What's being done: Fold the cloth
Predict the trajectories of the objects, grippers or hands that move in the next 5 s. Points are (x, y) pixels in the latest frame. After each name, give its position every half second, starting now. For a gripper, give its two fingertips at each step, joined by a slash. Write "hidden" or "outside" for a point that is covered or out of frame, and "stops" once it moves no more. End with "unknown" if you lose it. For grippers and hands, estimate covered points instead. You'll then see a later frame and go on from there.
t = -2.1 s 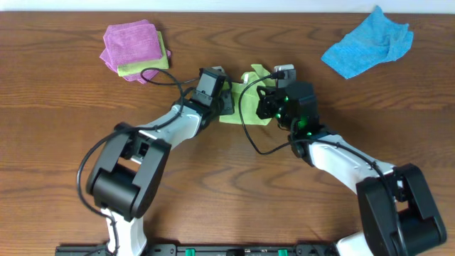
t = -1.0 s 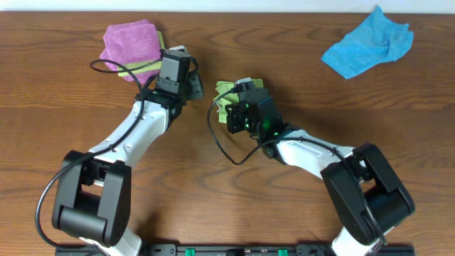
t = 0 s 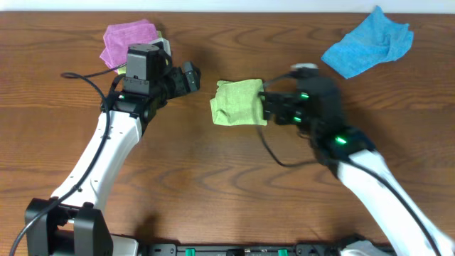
light green cloth: (240, 103) (240, 103) (240, 103) (243, 102) (246, 99) (250, 95) (241, 73) (205, 38) (172, 20) (156, 19) (147, 23)
robot's left gripper: (171, 81)/(199, 72) (185, 102)/(205, 87) (210, 118)/(225, 99) (222, 117)/(236, 99) (233, 112)/(242, 101) (238, 110)/(238, 110) (229, 72)/(229, 71) (203, 16)/(203, 16) (153, 11)/(153, 11) (147, 11)/(148, 11) (135, 23)/(135, 22)
robot's right gripper: (267, 97)/(300, 97) (328, 135)/(368, 142) (329, 171)/(368, 177) (334, 173)/(373, 180) stops

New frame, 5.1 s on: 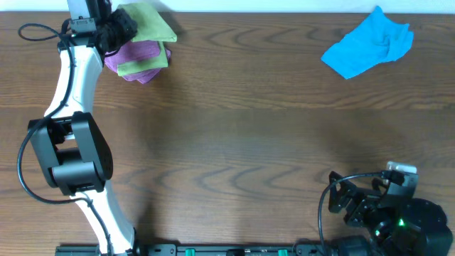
light green cloth: (146, 24) (134, 31) (135, 36) (136, 42) (137, 48) stops
robot's left gripper: (133, 24)/(134, 23) (118, 36)/(120, 35) (113, 46)/(123, 41) (91, 50)/(115, 37) (91, 49)/(115, 35) (125, 30)/(129, 28) (129, 31)/(129, 31) (131, 38)/(132, 37) (121, 29)/(136, 21) (104, 18)/(132, 3) (115, 7)/outside

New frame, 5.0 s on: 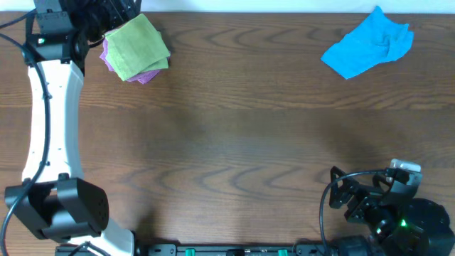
robot's left gripper: (115, 7)/outside (120, 22)/(148, 10) (100, 22)/(142, 24) (99, 75)/(143, 79) (100, 129)/(142, 130) (105, 153)/(145, 152) (109, 165)/(146, 164) (111, 174)/(147, 172) stops
robot's right gripper: (333, 168)/(371, 176) (333, 168)/(371, 176) (333, 168)/(371, 176) (333, 168)/(371, 176) (333, 169)/(371, 176) (333, 169)/(371, 176) (333, 169)/(371, 176) (333, 169)/(371, 176) (333, 169)/(371, 176) (333, 168)/(370, 177) (320, 171)/(357, 175)

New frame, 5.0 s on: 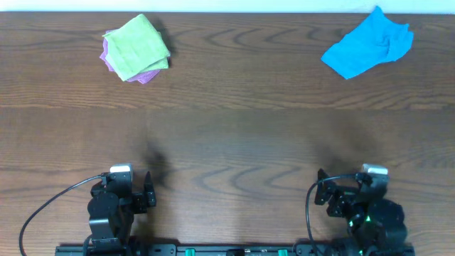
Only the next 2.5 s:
robot's right gripper: (320, 171)/(357, 175) (318, 177)/(354, 179) (309, 183)/(345, 179) stops

